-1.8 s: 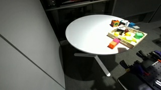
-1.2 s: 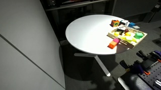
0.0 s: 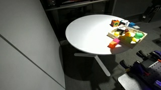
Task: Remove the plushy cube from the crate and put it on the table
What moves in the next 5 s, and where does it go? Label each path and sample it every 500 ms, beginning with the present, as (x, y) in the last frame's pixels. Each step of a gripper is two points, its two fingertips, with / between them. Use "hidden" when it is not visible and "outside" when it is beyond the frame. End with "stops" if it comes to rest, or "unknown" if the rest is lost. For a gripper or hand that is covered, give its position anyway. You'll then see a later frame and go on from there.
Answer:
robot gripper: (142, 20)/(148, 21) (141, 20)/(147, 22) (139, 21)/(145, 22) (137, 24)/(142, 25) (133, 26)/(138, 25) (128, 27)/(131, 26) (124, 28)/(122, 27) (122, 30)/(117, 28) (122, 30)/(118, 28) (121, 30)/(119, 28) (122, 30)/(120, 28)

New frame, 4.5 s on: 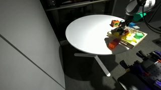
black and white plush letter cube: (121, 30) (121, 30) (121, 30) (120, 29) (118, 28) (114, 28) (110, 27) (107, 27) (104, 31) (103, 35) (104, 40)
wooden crate: (128, 36) (128, 36) (127, 36) (127, 36) (125, 35) (122, 35) (120, 34) stops
green block: (139, 36) (139, 36) (139, 36) (138, 35) (136, 34) (131, 32) (127, 31) stops
lime block: (129, 40) (128, 40) (128, 40) (128, 39) (128, 38) (126, 37) (125, 37) stops
dark red toy plum: (127, 31) (127, 31) (127, 31) (125, 31) (123, 31) (117, 30) (114, 30) stops
yellow toy lemon: (117, 34) (117, 34) (116, 34) (116, 34) (115, 34) (112, 35) (111, 35) stops
toy orange: (128, 34) (128, 34) (128, 34) (127, 34) (126, 34) (122, 33) (119, 32) stops
yellow toy banana: (129, 38) (128, 38) (128, 38) (128, 38) (127, 37) (124, 36) (122, 36) stops
robot gripper: (121, 30)/(118, 28) (122, 30)/(120, 28) (122, 29)/(121, 28) (121, 28)/(120, 27) (119, 27)/(118, 26) (115, 26)/(114, 25) (113, 25)/(111, 24) (110, 25)/(109, 24) (107, 28)/(106, 27) (107, 32)/(107, 30) (108, 36)/(110, 32)

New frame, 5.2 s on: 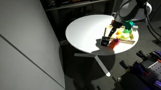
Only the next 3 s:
robot gripper: (109, 37)/(111, 33) (111, 35)/(114, 31) (114, 33)/(117, 29) (116, 31)/(121, 27) (118, 26)/(123, 23) (118, 22)/(124, 19) (118, 21)/(124, 18)

